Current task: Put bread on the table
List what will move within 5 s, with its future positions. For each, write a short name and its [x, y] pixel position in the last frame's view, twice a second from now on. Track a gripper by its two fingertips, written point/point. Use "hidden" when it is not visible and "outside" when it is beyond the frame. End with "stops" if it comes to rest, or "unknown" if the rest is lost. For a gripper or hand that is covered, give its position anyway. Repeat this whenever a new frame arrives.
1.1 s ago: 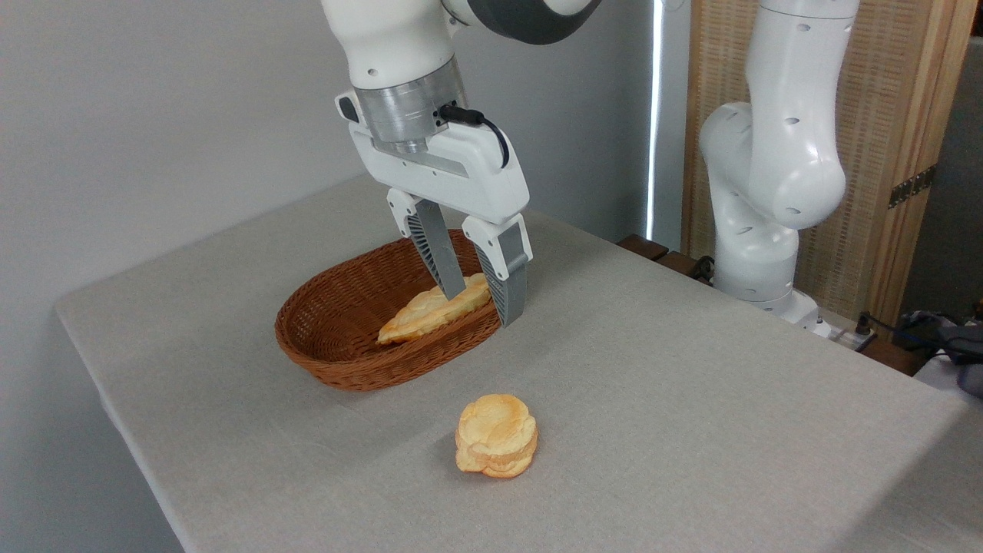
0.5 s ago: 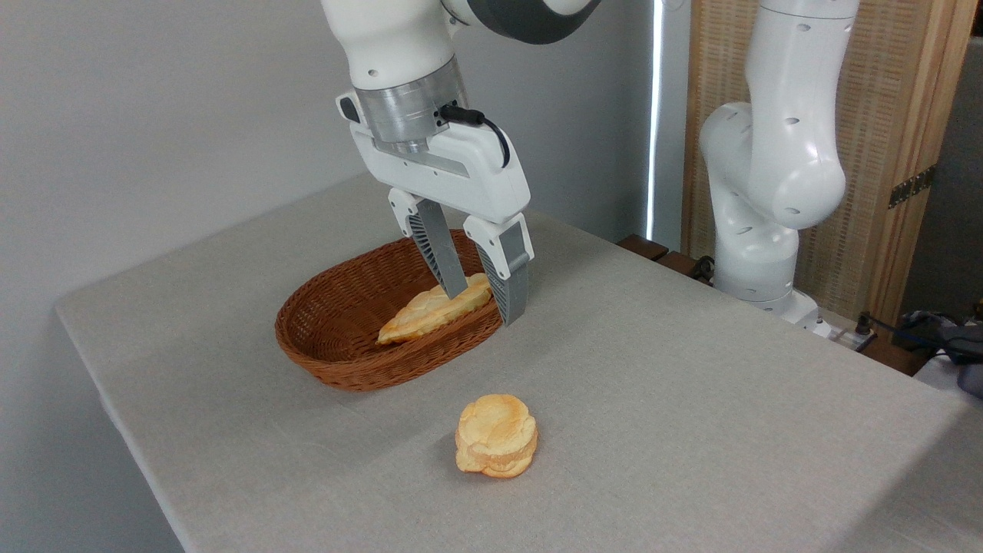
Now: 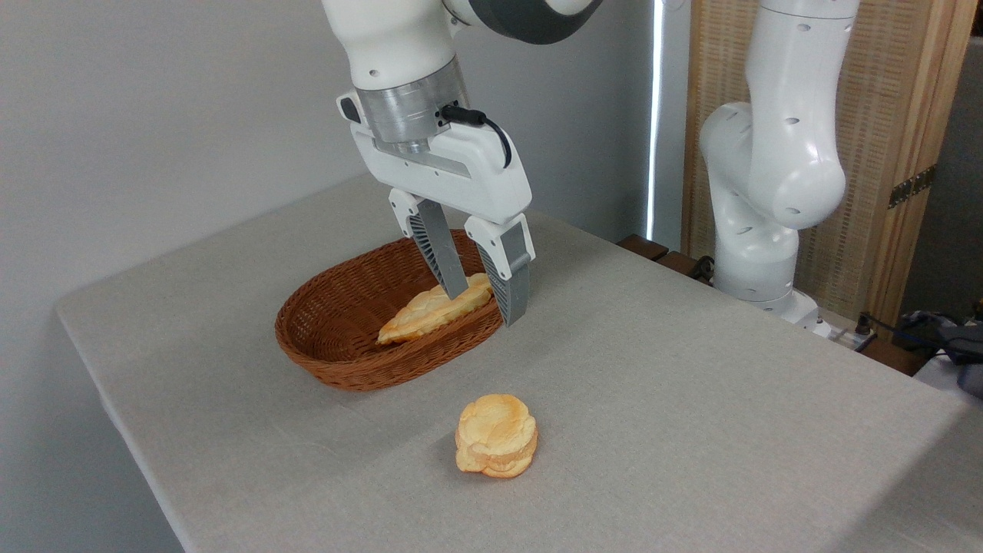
robot gripper: [458, 295]/[513, 323] [458, 295]/[513, 323] [458, 293]/[515, 321] [458, 293]/[515, 321] [441, 282]/[500, 308] [427, 278]/[484, 301] [417, 281]/[469, 302] [407, 284]/[455, 303] [407, 303]/[453, 320] [410, 309]/[459, 326] [413, 310]/[458, 326]

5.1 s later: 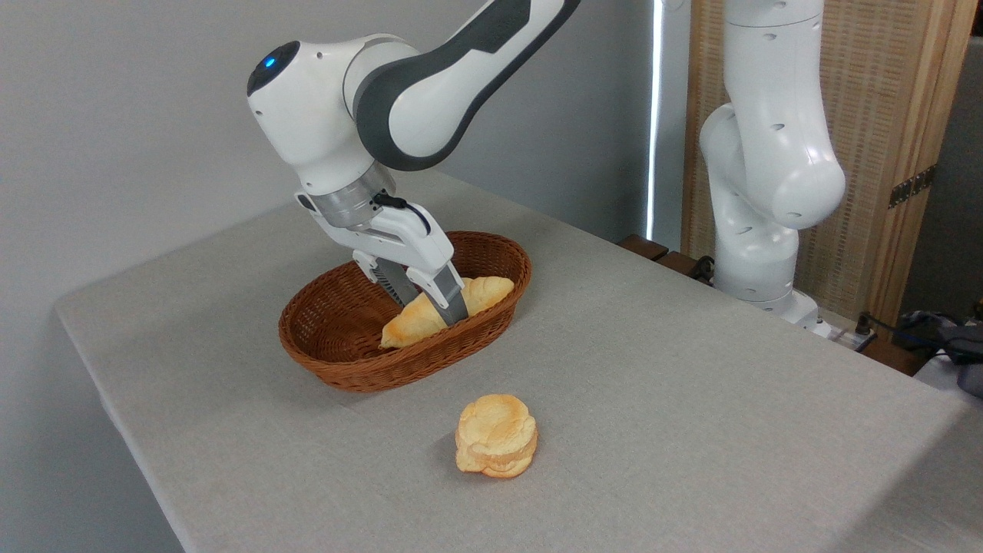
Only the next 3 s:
long braided bread: [445, 312] [447, 313] [439, 287] [455, 268] [507, 305] [552, 355] [598, 404]
robot gripper: [413, 310]/[458, 326] [425, 318]/[447, 326] [418, 292]/[440, 302] [433, 272]/[456, 282] [468, 293]/[498, 306] [473, 303]/[519, 321] [479, 312]/[540, 336]

